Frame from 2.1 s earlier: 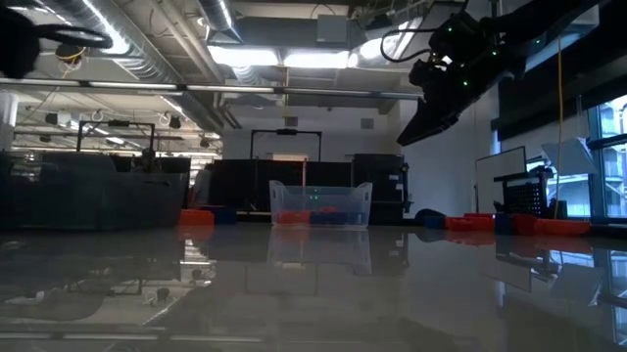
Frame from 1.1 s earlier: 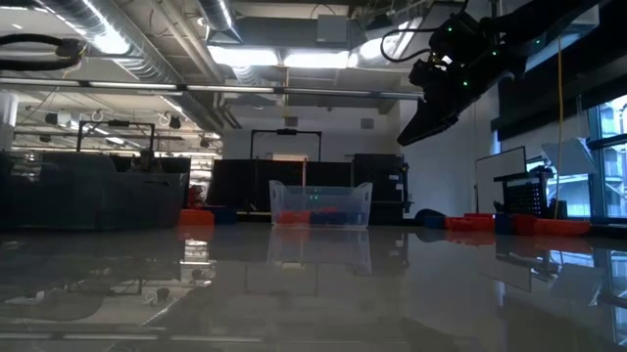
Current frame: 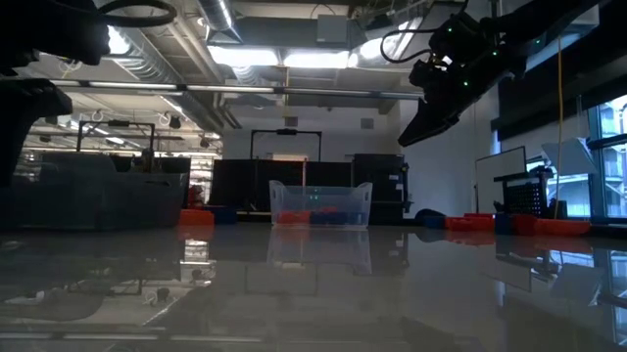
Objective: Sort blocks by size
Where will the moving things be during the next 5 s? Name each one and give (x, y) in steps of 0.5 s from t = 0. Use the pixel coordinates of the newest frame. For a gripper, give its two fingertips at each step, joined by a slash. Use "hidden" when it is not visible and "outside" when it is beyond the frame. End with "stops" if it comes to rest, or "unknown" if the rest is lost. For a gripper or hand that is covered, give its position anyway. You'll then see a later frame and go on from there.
small dark block: hidden hidden hidden hidden hidden (249, 90) (295, 137) (307, 170) (305, 207) (305, 215) (305, 215)
robot's left gripper: outside outside outside outside (83, 173)/(50, 170) (257, 98)/(255, 96) (302, 138)/(308, 138) (305, 168)/(313, 167) (303, 149)/(314, 148) (265, 121)/(267, 114) (79, 121)/(65, 102)

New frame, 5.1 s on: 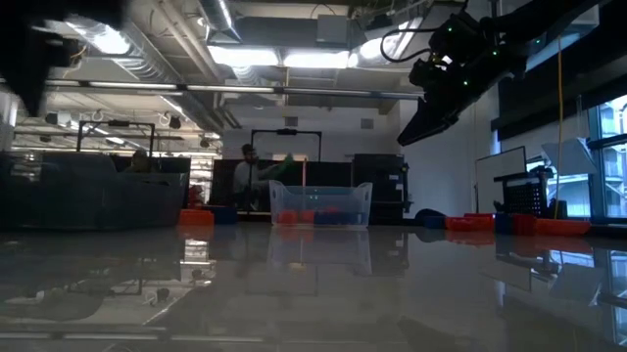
blue block: hidden hidden hidden hidden hidden hidden (93, 107) (163, 101) (247, 93) (293, 108) (306, 137)
robot's left gripper: (26, 115)/(7, 94) outside outside outside outside outside (56, 129)/(43, 122) (175, 108)/(169, 98) (260, 94)/(260, 86) (300, 107)/(304, 102) (317, 148)/(323, 147)

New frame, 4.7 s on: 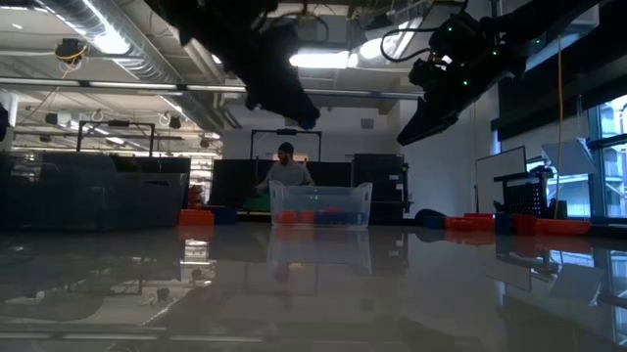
blue block: (307, 119) (306, 148) (305, 177) (302, 207) (301, 214) stops
robot's left gripper: (307, 121)/(313, 118) (321, 160)/(328, 159) (308, 178)/(318, 177) (300, 148)/(312, 145) (259, 105)/(263, 92) (139, 107)/(132, 84) outside outside outside outside outside

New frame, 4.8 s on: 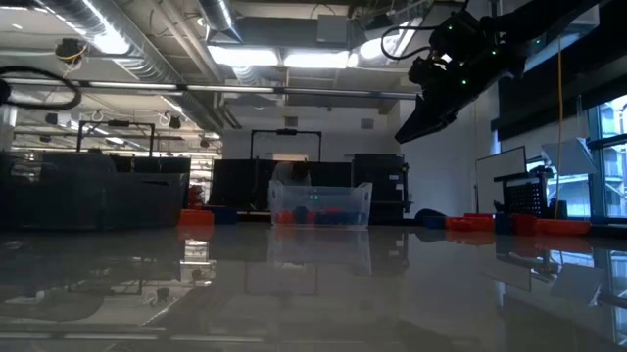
blue block: hidden hidden hidden (291, 100) (314, 140) (314, 171) (313, 192) (312, 206) stops
robot's left gripper: outside outside (220, 87)/(220, 72) (290, 102)/(294, 95) (310, 143)/(317, 140) (309, 172)/(317, 171) (298, 148)/(310, 146) (293, 133)/(302, 127) (171, 111)/(159, 96) outside outside

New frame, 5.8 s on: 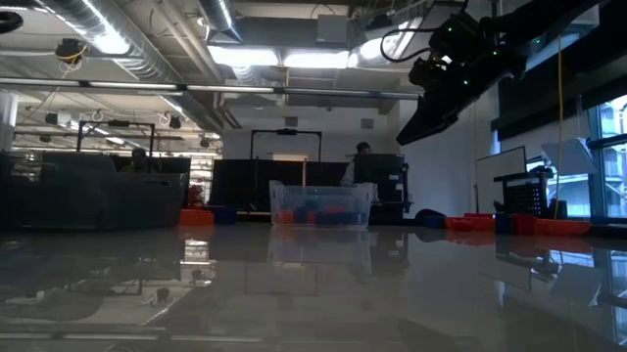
small blue block: hidden hidden (273, 72) (300, 128) (305, 211) stops
robot's left gripper: outside outside (272, 73)/(274, 69) (297, 127)/(303, 127) (295, 155)/(305, 156) (241, 74)/(239, 68) (51, 82)/(22, 60) outside outside outside outside

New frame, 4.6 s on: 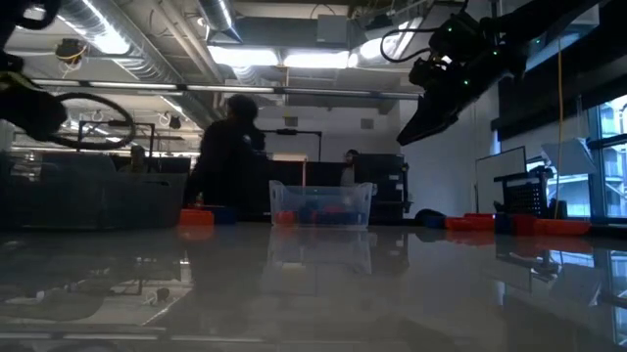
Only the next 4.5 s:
red block: hidden hidden hidden hidden hidden (180, 128) (290, 121) (306, 147) (309, 189) (310, 198)
robot's left gripper: outside outside outside outside outside (225, 122)/(222, 118) (303, 118)/(309, 118) (308, 155)/(316, 156) (304, 141)/(316, 143) (226, 60)/(221, 43)

